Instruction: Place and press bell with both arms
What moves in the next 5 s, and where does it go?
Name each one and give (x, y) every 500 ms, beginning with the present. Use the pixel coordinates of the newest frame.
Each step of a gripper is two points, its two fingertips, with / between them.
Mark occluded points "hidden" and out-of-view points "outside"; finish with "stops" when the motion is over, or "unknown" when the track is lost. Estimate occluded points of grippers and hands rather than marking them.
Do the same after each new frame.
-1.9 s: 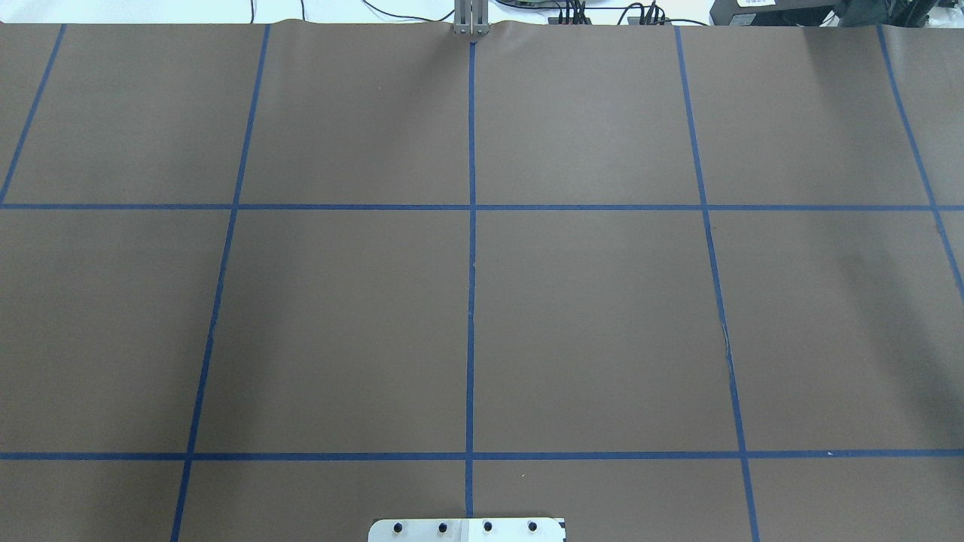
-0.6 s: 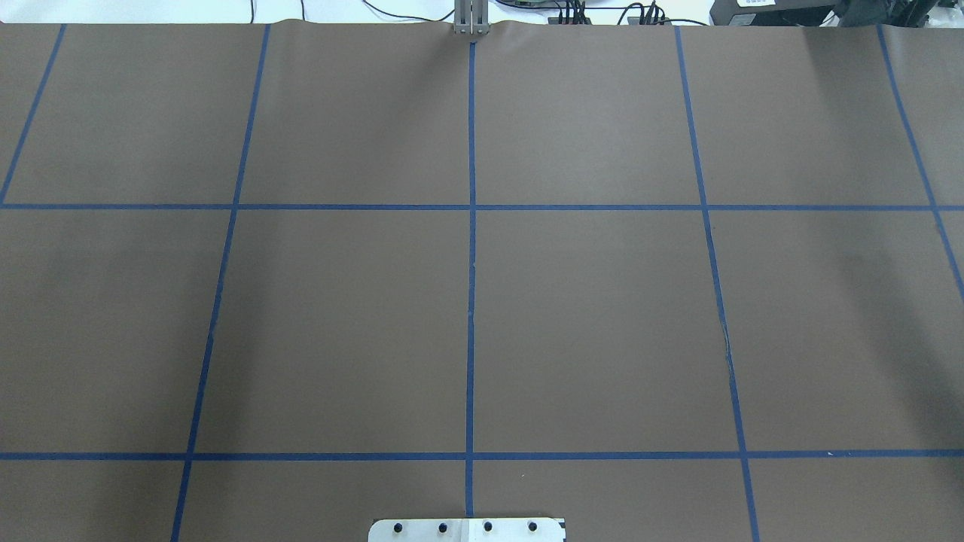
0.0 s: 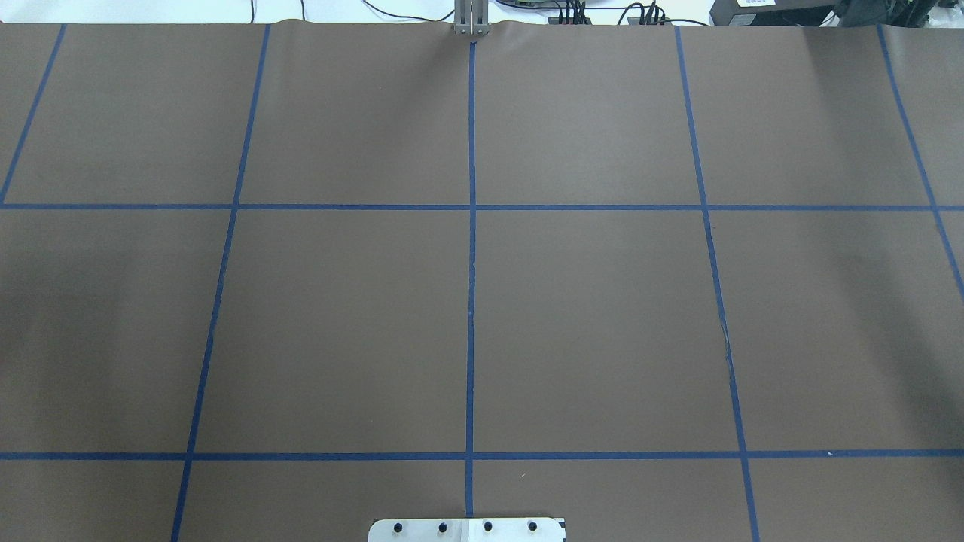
robot's right gripper: outside (960, 258)/outside (941, 263)/outside (935, 266)/outside (931, 269)/outside stops

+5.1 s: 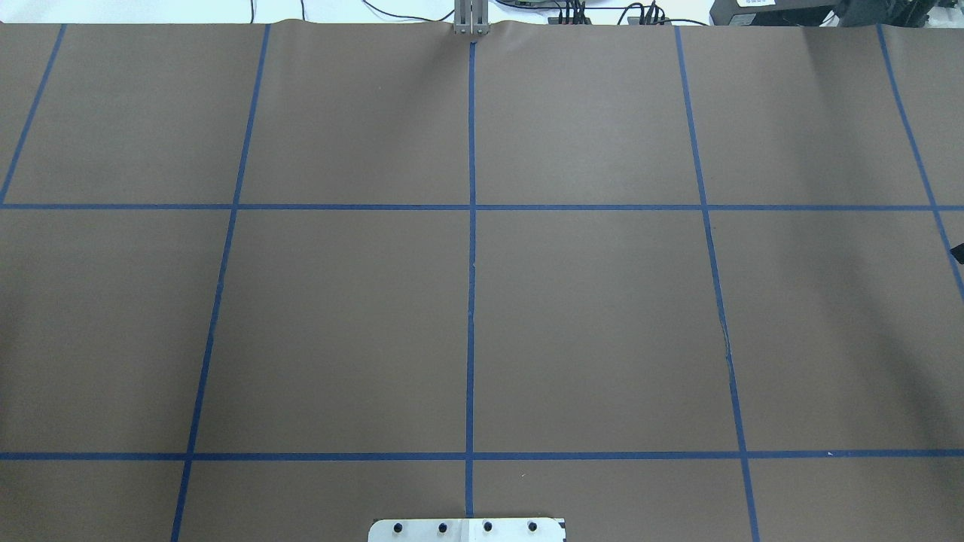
light blue call bell: hidden hidden hidden (233, 250) (390, 255) (458, 262) (464, 268) (469, 274) stops
robot's left gripper: outside outside outside/(22, 305) (202, 253)/(246, 252) (376, 256)/(416, 252) (439, 263)/(477, 257) (449, 274)/(487, 266) (449, 276)/(486, 269) (449, 276)/(487, 270) (444, 258)/(498, 248) (426, 235)/(482, 223)
robot's right gripper: (926, 270)/(962, 255) (927, 271)/outside (926, 268)/outside (925, 269)/outside (925, 269)/(962, 253) (923, 270)/(962, 255) (922, 272)/(961, 257) (922, 272)/(960, 257) (912, 270)/(951, 256) (884, 264)/(925, 252) (792, 242)/(838, 235)

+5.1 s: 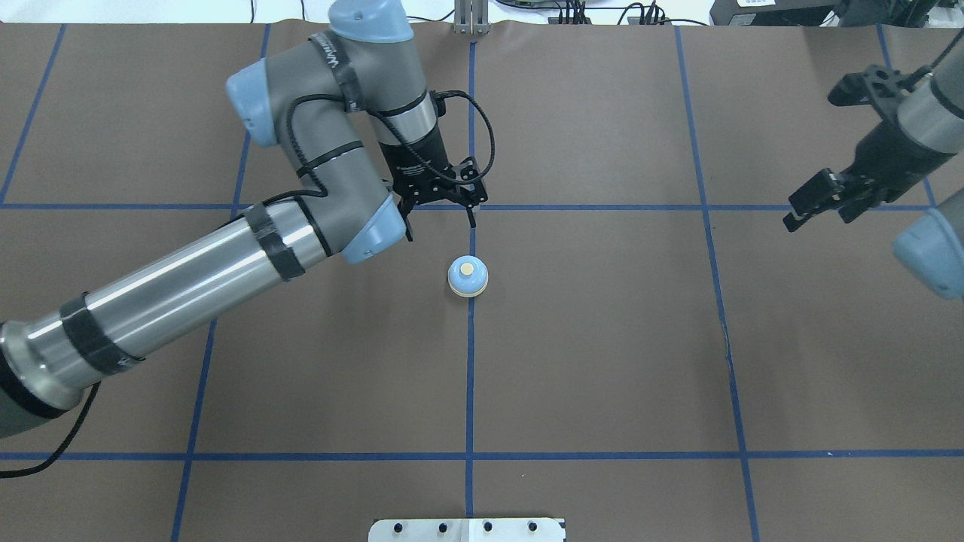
robot's left gripper: (411, 235)/(468, 223) (294, 243)/(351, 231) (165, 258)/(224, 247) (140, 260)/(199, 247) (139, 260)/(198, 248) (139, 261)/(199, 249) (141, 262)/(200, 249) (138, 257)/(197, 247) (50, 246)/(106, 247) outside outside
robot's right gripper: (767, 239)/(815, 232) (631, 241)/(687, 236) (502, 252)/(555, 257) (458, 257)/(481, 261) (460, 262)/(460, 262) (460, 268)/(460, 268) (458, 263)/(458, 263) (547, 242)/(547, 242) (720, 222)/(720, 222) (876, 218)/(906, 219) outside

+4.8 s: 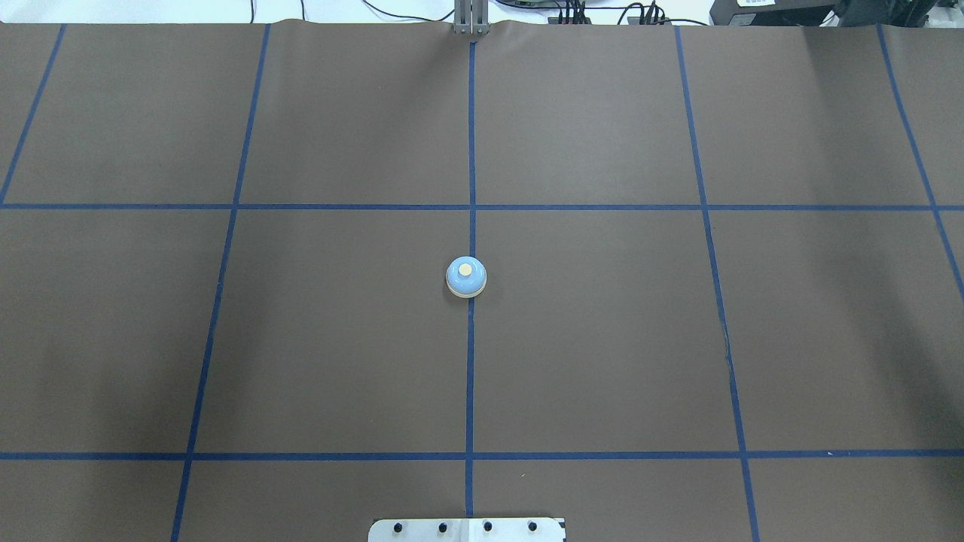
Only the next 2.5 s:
robot's right gripper: (941, 236)/outside outside outside outside outside outside

